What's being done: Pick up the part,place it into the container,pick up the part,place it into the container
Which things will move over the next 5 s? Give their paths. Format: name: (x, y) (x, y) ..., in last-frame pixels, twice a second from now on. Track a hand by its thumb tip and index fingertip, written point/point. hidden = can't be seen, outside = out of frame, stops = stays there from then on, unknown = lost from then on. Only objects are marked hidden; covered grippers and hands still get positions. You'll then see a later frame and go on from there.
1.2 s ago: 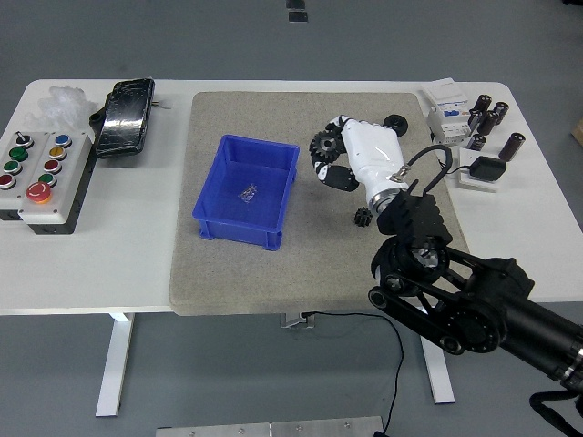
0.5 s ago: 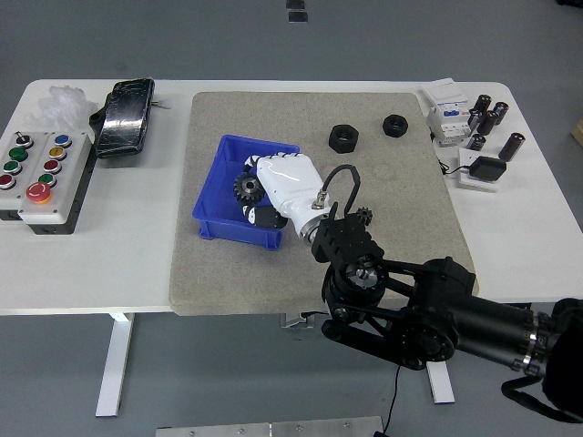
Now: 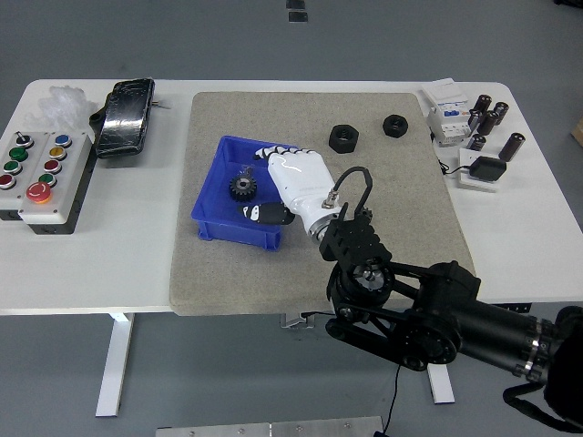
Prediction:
small black gear: (363, 217) hidden (363, 217) (363, 218) (307, 200) (251, 201) (258, 214) stops
white and black robot hand: (242, 210)/(255, 156) (303, 207)/(318, 162) (342, 233)/(355, 201) (353, 226)/(359, 205) (299, 208)/(302, 185) (253, 202)/(256, 168) (298, 174)/(317, 129) (378, 171)/(390, 156) (484, 189)/(468, 176) (532, 178)/(514, 163) (552, 175)/(530, 156)

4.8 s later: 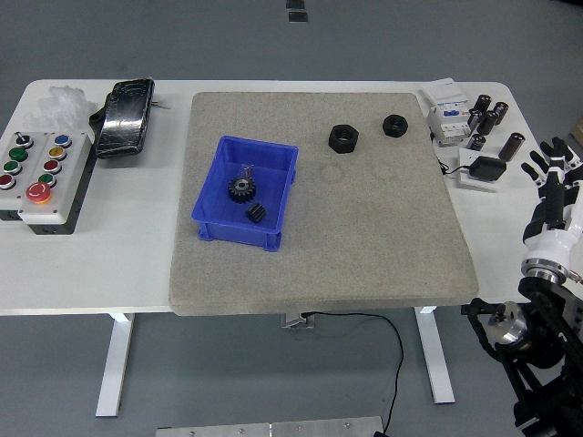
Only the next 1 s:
white and black robot hand: (553, 174)/(532, 155) (550, 178)/(527, 158) (545, 181)/(522, 162)

